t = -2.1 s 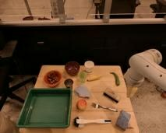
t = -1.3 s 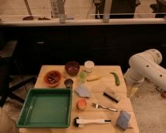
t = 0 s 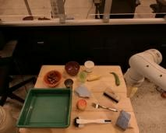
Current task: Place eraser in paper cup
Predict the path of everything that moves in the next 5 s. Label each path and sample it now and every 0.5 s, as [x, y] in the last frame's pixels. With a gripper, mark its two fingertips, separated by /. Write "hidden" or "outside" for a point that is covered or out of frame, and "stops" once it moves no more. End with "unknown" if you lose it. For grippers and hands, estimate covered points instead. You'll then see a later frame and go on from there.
robot's right gripper: [129, 97]/[124, 78] [128, 97]/[124, 78] [126, 99]/[130, 81] [124, 101]/[129, 84] [124, 101]/[130, 85] [124, 103]/[132, 89] [120, 102]/[128, 89] [120, 102]/[127, 89] [118, 103]/[126, 90] [116, 102]/[124, 90] [114, 103]/[122, 90]

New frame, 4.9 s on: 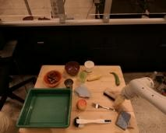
whiteboard eraser: [112, 95] [112, 95] [112, 95] [111, 95] [107, 91] [103, 85] [103, 82] [103, 82] [104, 79] [104, 74] [102, 71]
robot's right gripper: [115, 102]/[122, 90] [113, 103]/[120, 90] [114, 100]/[117, 94] [115, 97]/[116, 96] [111, 92]/[112, 91] [107, 86]/[108, 85] [107, 82]/[107, 81] [107, 82]/[107, 81] [108, 79]/[108, 78] [108, 74]/[108, 73] [104, 70]/[104, 69]

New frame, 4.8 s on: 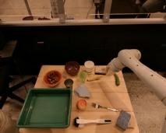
whiteboard eraser: [103, 71] [101, 70] [100, 69] [98, 66] [97, 65] [95, 64] [93, 63] [92, 63] [90, 62] stops
robot's right gripper: [106, 71]/[106, 71] [103, 68]/[103, 68] [103, 69]/[103, 68] [101, 67]/[101, 66] [100, 65]/[100, 64] [98, 64]/[98, 63] [96, 63]/[96, 62] [95, 63]/[95, 62] [94, 62]/[94, 61] stops

